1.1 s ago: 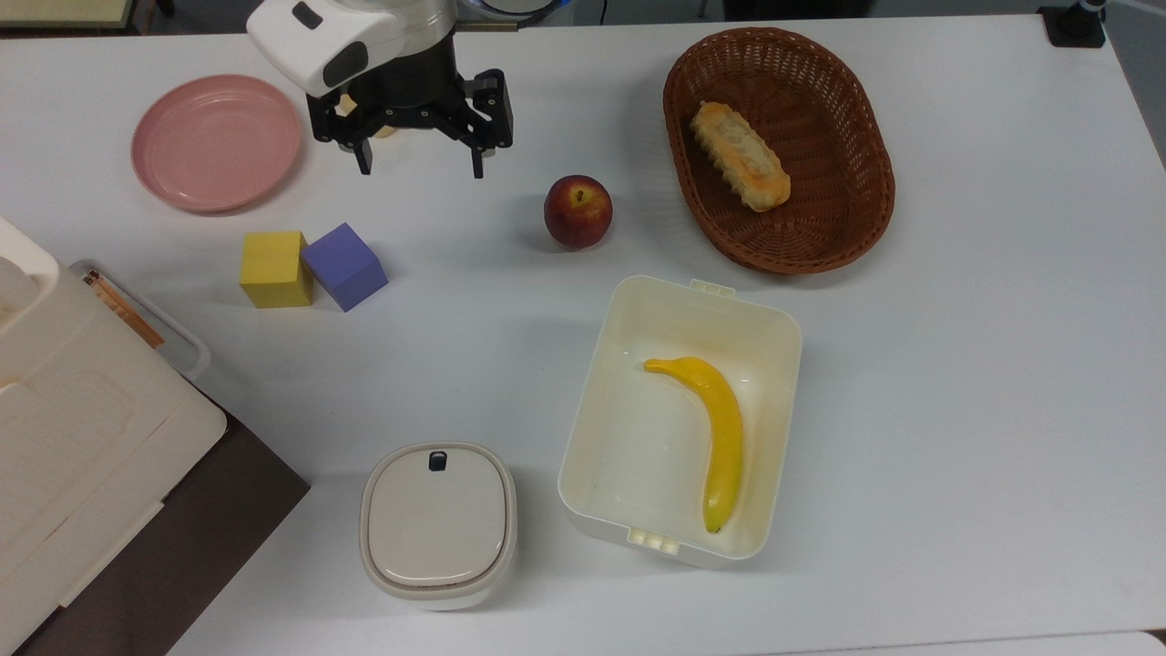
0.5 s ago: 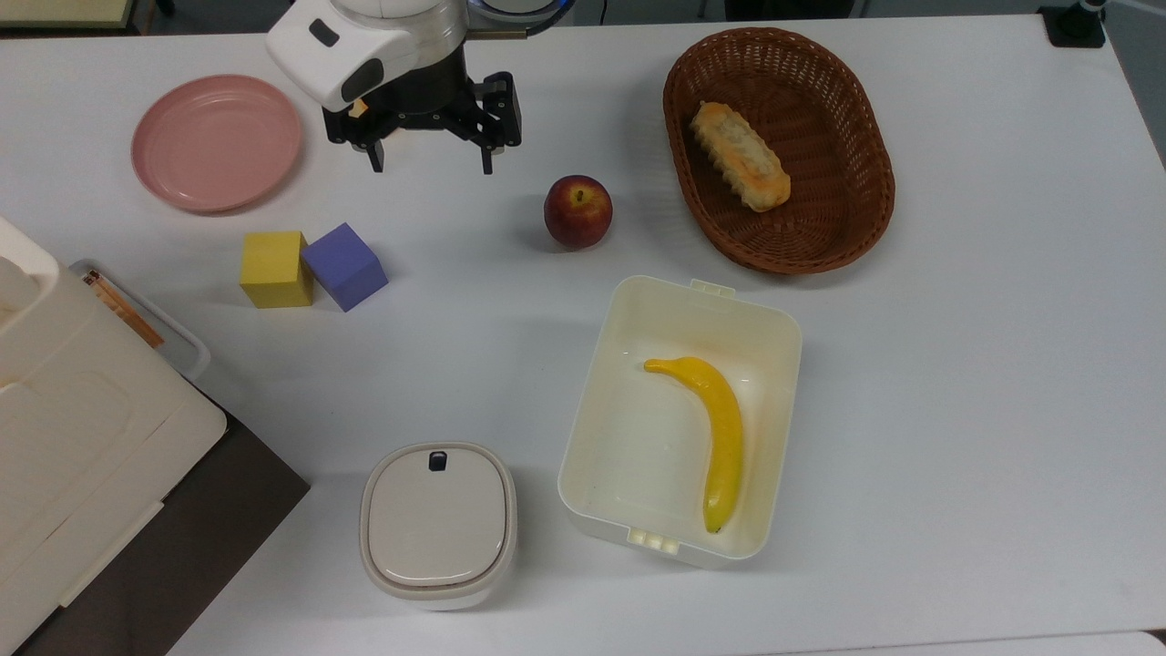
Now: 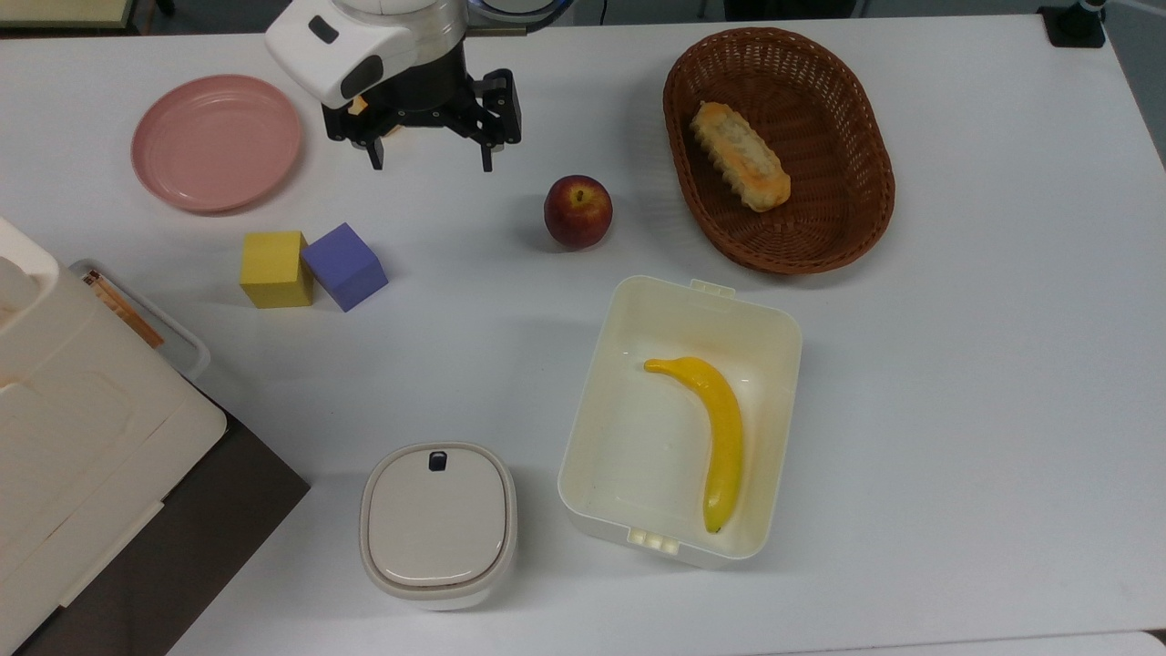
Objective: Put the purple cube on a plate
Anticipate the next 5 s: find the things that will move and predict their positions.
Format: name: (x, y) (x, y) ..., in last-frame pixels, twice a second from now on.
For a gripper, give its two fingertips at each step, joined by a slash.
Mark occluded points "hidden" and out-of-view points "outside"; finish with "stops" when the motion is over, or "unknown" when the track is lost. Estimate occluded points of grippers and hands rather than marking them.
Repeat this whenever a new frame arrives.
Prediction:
purple cube: (344, 266) (344, 266) (344, 266) (344, 266) (344, 266) (344, 266) (345, 262) (342, 227) (284, 158) (218, 127) (204, 118)
gripper: (380, 159)/(480, 162) (372, 153)/(472, 157) (348, 96)/(451, 92) (289, 165)/(381, 149) (305, 250)/(388, 231) (309, 275)/(387, 250) (321, 279)/(372, 258) (322, 246)/(362, 229) (264, 167)/(307, 152) (186, 136)/(238, 119) (152, 128)/(235, 103)

